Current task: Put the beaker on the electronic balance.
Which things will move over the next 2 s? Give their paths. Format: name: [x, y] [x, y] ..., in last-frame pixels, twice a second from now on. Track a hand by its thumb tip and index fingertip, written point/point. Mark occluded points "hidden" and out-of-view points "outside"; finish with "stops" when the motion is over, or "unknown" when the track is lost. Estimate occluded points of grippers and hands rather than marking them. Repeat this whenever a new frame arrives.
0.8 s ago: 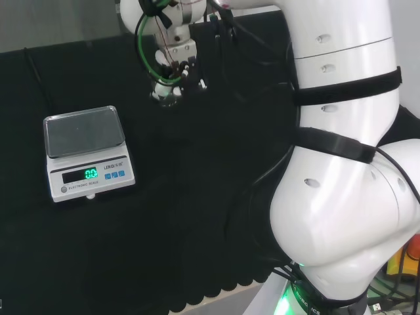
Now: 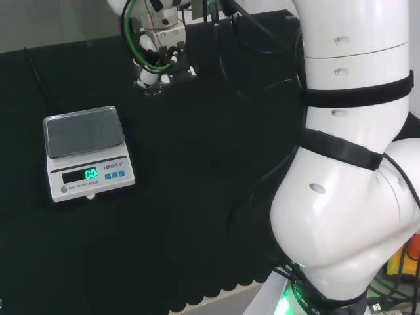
clear glass beaker: [149, 75] [112, 86] [83, 108] [85, 114] [87, 120]
five-fingered robot hand: [140, 86]/[146, 64] [106, 99]/[108, 74] [77, 123]/[79, 96] [80, 128]/[81, 101] [83, 133]/[82, 107]

